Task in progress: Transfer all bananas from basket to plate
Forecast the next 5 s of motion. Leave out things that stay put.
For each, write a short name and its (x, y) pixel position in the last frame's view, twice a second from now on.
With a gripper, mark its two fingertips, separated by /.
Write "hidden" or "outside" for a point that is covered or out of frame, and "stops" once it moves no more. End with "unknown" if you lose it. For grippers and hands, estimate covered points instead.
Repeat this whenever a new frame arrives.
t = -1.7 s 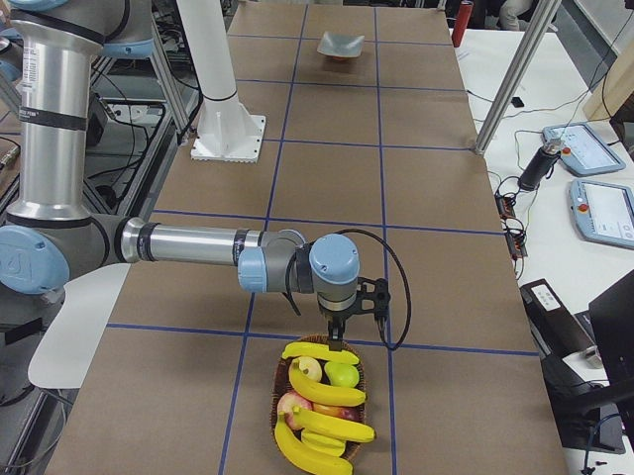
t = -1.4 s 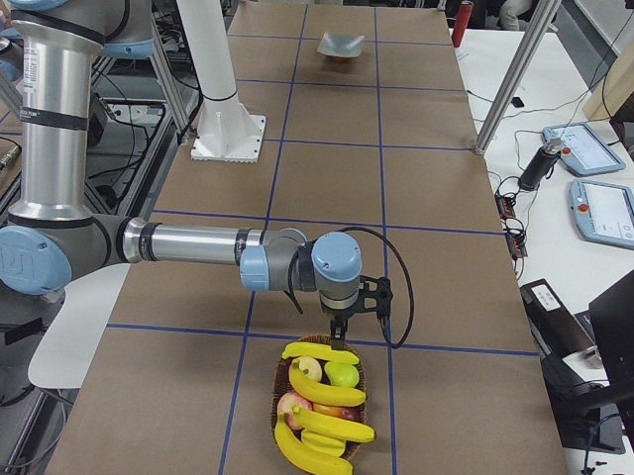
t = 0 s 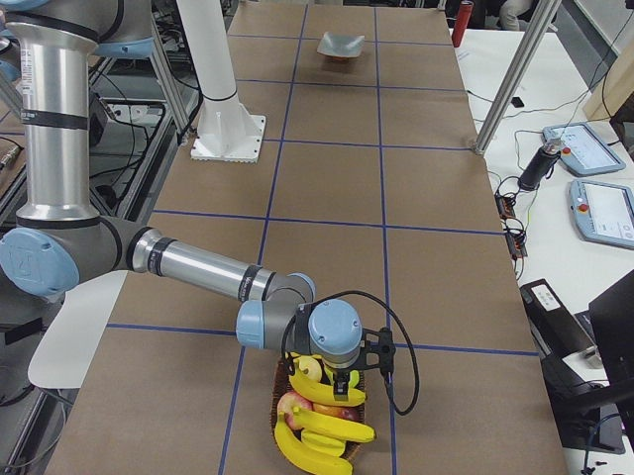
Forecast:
yellow banana: (334, 427) (334, 427) (334, 427) (334, 427) (334, 427) (334, 427) (334, 427) (334, 427) (335, 424) (337, 422) (366, 377)
robot's right gripper: (344, 346)/(343, 385) (340, 357)/(339, 398) (330, 376)/(330, 418) (319, 389)/(319, 431) (310, 396)/(310, 436) (307, 400)/(306, 438) (307, 404)/(306, 434) (307, 403)/(306, 431) (307, 406)/(306, 425) (309, 405)/(309, 420) (326, 397)/(326, 413)

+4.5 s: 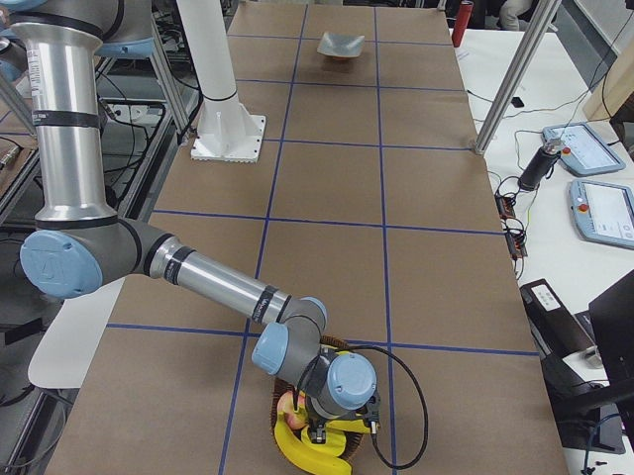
yellow banana: (337, 422) (366, 377) (395, 332) (404, 276) (389, 209) (373, 142) (366, 127) (361, 120) (359, 116) stops
robot's left gripper: outside outside outside (390, 10)/(388, 18) (388, 43)/(390, 48) (384, 63)/(388, 65) (370, 80)/(375, 80) (357, 91)/(360, 90) (354, 101)/(355, 99) (355, 110)/(355, 107) (357, 113)/(357, 110)
robot's right gripper: (309, 405)/(309, 420) (326, 397)/(326, 413) (357, 349)/(359, 364) (391, 254)/(393, 266) (379, 177)/(379, 186) (350, 134)/(351, 143) (339, 117)/(340, 126) (337, 114)/(338, 122) (334, 112)/(336, 121) (332, 110)/(333, 118) (331, 107)/(332, 116)

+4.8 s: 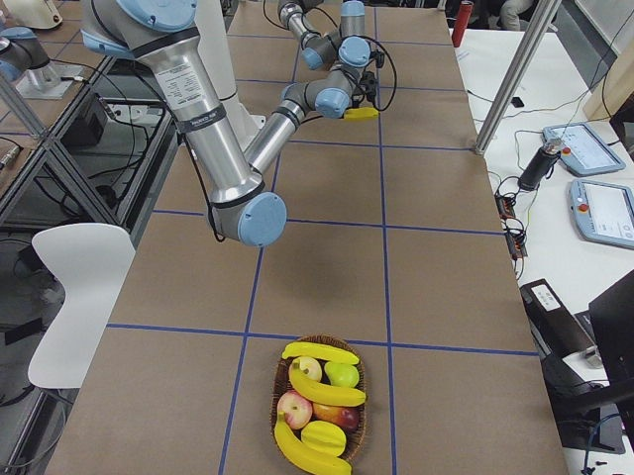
yellow banana: (357, 113) (357, 113) (357, 113) (357, 114) (358, 115) (360, 115) (363, 114) (364, 108) (361, 84) (358, 59) (353, 48)
robot's left gripper: (356, 112)/(356, 109) (358, 114)/(358, 112) (358, 118)/(358, 116) (355, 120)/(355, 120) (354, 122)/(354, 121) (354, 122)/(355, 121) (355, 123)/(355, 122) (363, 116)/(364, 116) (365, 88)/(364, 89) (363, 56)/(362, 59) (354, 41)/(352, 44)
robot's right gripper: (331, 108)/(332, 116) (331, 108)/(332, 116) (331, 107)/(332, 116) (331, 107)/(332, 116) (332, 105)/(333, 119) (334, 98)/(335, 122) (341, 96)/(341, 122) (363, 109)/(360, 137) (392, 154)/(388, 181) (384, 199)/(385, 224) (377, 215)/(379, 240)

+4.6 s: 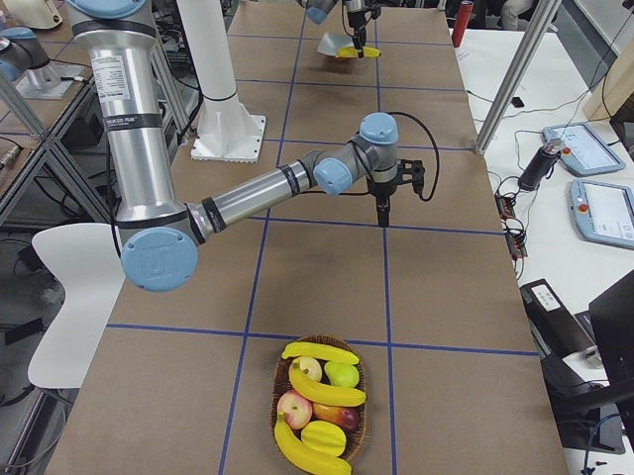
yellow banana: (358, 52) (351, 46) (345, 41) (344, 42) stops
robot's left gripper: (362, 49)/(360, 52) (352, 40)/(349, 43) (351, 41)/(348, 45) (350, 39)/(345, 46) (353, 31)/(345, 39) (367, 24)/(360, 31) (375, 23)/(368, 30) stops
robot's right gripper: (382, 205)/(382, 230) (377, 217)/(378, 242) (376, 221)/(378, 246) (377, 221)/(378, 246) (378, 222)/(380, 248) (379, 251)/(384, 278) (360, 308)/(361, 343) (344, 350)/(340, 387) (325, 363)/(324, 400) (309, 365)/(309, 401) (304, 366)/(305, 402)

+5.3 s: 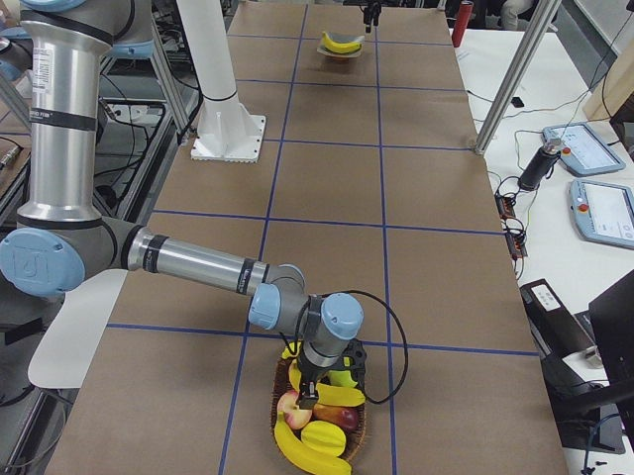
curved yellow banana: (323, 390) (324, 389) (325, 389) (335, 388) (350, 382) (405, 315) (431, 245) (411, 171) (397, 153) (377, 131) (358, 108)
robot's left gripper: (375, 26)/(368, 32) (375, 26)/(368, 32) (375, 26)/(368, 32) (375, 26)/(368, 33) (374, 28)/(367, 34) (375, 31)/(368, 38) (379, 36)/(374, 42) (383, 47)/(378, 52) (379, 63)/(375, 63) (368, 79)/(364, 75) (355, 94)/(352, 85)
robot's right gripper: (299, 369)/(299, 402) (296, 371)/(296, 400) (296, 376)/(296, 395) (300, 380)/(300, 396) (328, 366)/(328, 382) (392, 299)/(393, 313) (405, 222)/(407, 231) (379, 154)/(378, 162) (351, 113)/(351, 122) (337, 100)/(337, 109) (331, 99)/(331, 108)

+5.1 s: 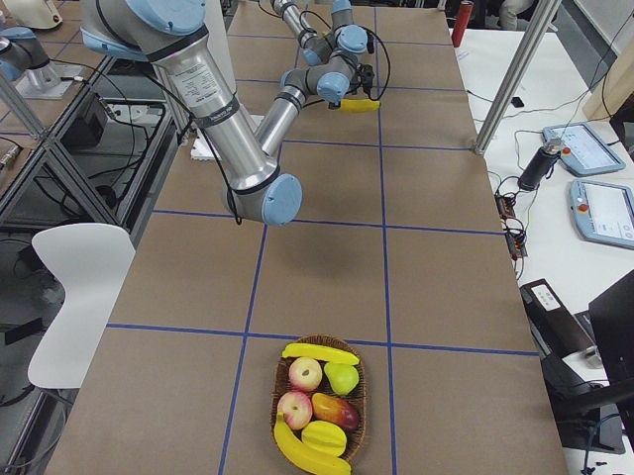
curved yellow banana: (356, 105) (353, 104) (352, 103) (352, 103) (352, 103) (352, 103) (352, 104) (353, 105) (354, 107) (366, 97) (366, 66)
robot's left gripper: (356, 94)/(353, 85) (360, 98)/(358, 89) (359, 103)/(357, 94) (355, 107)/(353, 98) (354, 110)/(353, 102) (354, 113)/(354, 108) (355, 113)/(354, 109) (355, 113)/(354, 110) (356, 116)/(356, 113) (367, 105)/(367, 102) (376, 72)/(376, 71)
robot's right gripper: (330, 99)/(330, 108) (327, 98)/(327, 107) (327, 97)/(327, 106) (327, 97)/(327, 106) (326, 98)/(326, 107) (326, 98)/(326, 107) (326, 94)/(327, 110) (328, 90)/(327, 112) (340, 86)/(338, 110) (357, 89)/(354, 114) (374, 99)/(369, 124)

